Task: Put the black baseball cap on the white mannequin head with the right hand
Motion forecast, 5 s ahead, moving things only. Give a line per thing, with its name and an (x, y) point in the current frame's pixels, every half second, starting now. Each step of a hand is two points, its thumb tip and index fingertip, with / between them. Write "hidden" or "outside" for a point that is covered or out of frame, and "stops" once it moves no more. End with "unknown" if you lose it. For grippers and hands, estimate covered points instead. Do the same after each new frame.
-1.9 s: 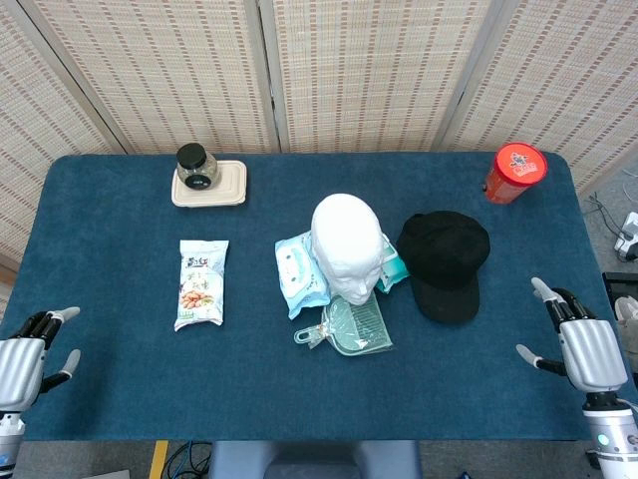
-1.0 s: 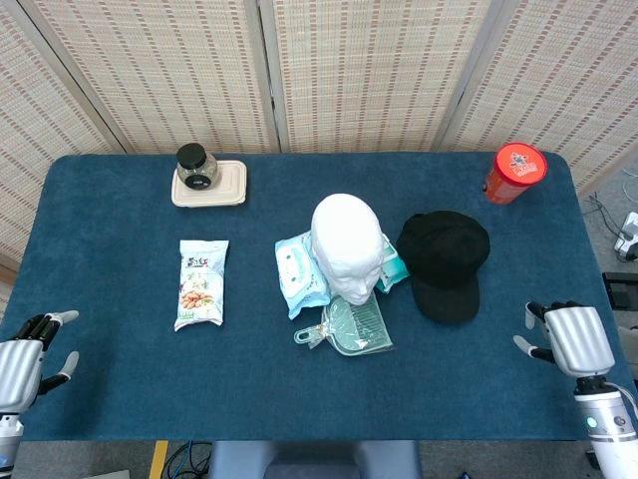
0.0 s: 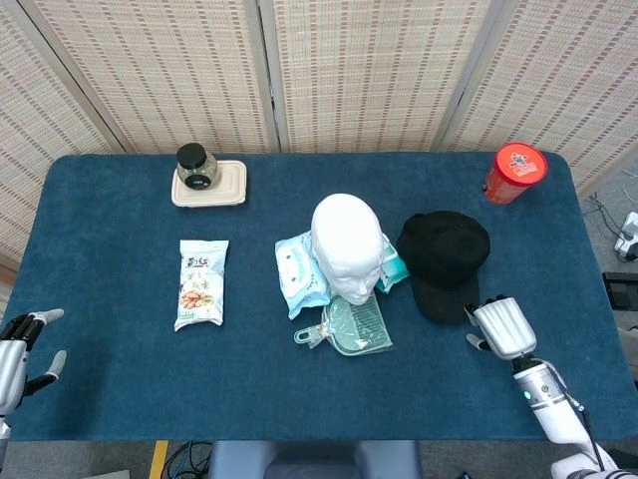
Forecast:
black baseball cap: (444, 262) (444, 262) (444, 262) (444, 260) (444, 251) (447, 249) (447, 243) (447, 240) (449, 235) (447, 233) (436, 228)
left robot hand: (63, 352)/(62, 311) (54, 349)/(53, 313) stops
right robot hand: (469, 336)/(474, 321) (459, 331)/(465, 318) (454, 326)/(460, 314) (451, 318)/(458, 306) (451, 307)/(456, 288) (456, 300)/(461, 281) (457, 292)/(461, 280) (460, 285)/(462, 276) (465, 270)/(466, 265) (468, 259)/(465, 254) (466, 248)/(462, 239)

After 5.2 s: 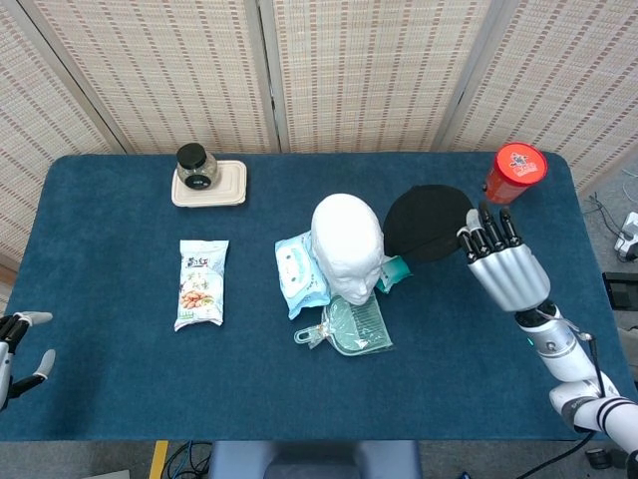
black baseball cap: (431, 224) (440, 199) (433, 162) (392, 151) (349, 160) (328, 188) (338, 204) (351, 213) (352, 226) (351, 239) (351, 243)
left robot hand: (53, 351)/(51, 315) (54, 350)/(52, 315) (55, 352)/(54, 316) (58, 354)/(58, 318) (60, 356)/(60, 320) (61, 357)/(62, 321) (67, 359)/(68, 323) stops
right robot hand: (465, 242)/(461, 233) (473, 220)/(470, 210) (466, 185)/(463, 175) (419, 172)/(415, 161) (369, 180)/(365, 170) (346, 210)/(341, 201) (362, 231)/(357, 223) (381, 241)/(377, 233) (377, 256)/(373, 248) (375, 274)/(371, 267) (377, 285)/(373, 279)

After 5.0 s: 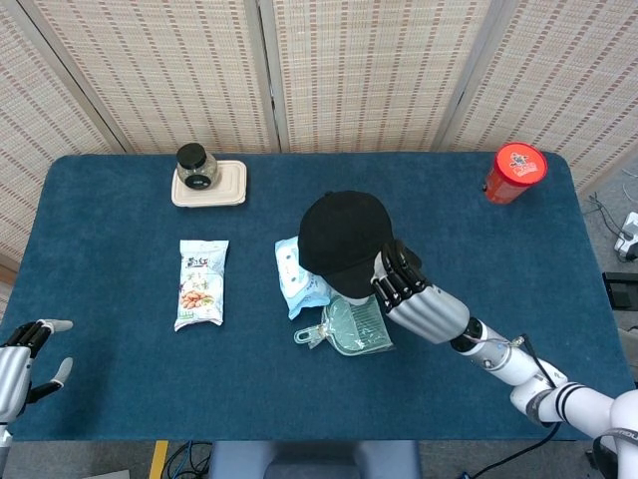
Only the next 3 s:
black baseball cap: (351, 243) (354, 251) (352, 257) stops
right robot hand: (377, 285)/(373, 279) (378, 301)/(375, 296) (371, 313)/(368, 308) (359, 323)/(356, 319) (368, 318)/(366, 313) (381, 313)/(364, 293) (435, 311)/(417, 290)

